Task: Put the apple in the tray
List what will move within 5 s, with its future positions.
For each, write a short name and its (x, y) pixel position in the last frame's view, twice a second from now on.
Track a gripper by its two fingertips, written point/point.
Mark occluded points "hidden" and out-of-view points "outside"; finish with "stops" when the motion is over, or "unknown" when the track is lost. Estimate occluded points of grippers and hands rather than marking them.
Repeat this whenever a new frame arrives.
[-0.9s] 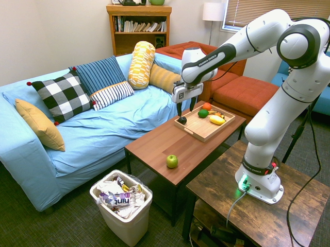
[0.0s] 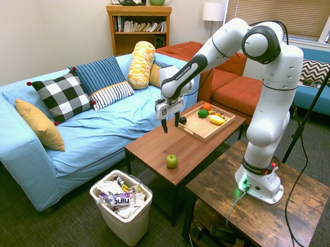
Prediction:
green apple: (172, 162) (172, 162) (172, 162) (172, 162) (173, 161) (169, 153) (172, 126) (190, 111) (202, 111) (202, 114) (203, 118)
robot gripper: (167, 133)/(176, 127) (167, 150)/(176, 143) (169, 161)/(179, 153) (170, 165)/(179, 156) (171, 166)/(179, 158) (166, 159)/(175, 151) (169, 131)/(178, 126) (186, 114)/(195, 110) (198, 113)/(207, 111) (198, 116)/(208, 114) (198, 120)/(208, 118)

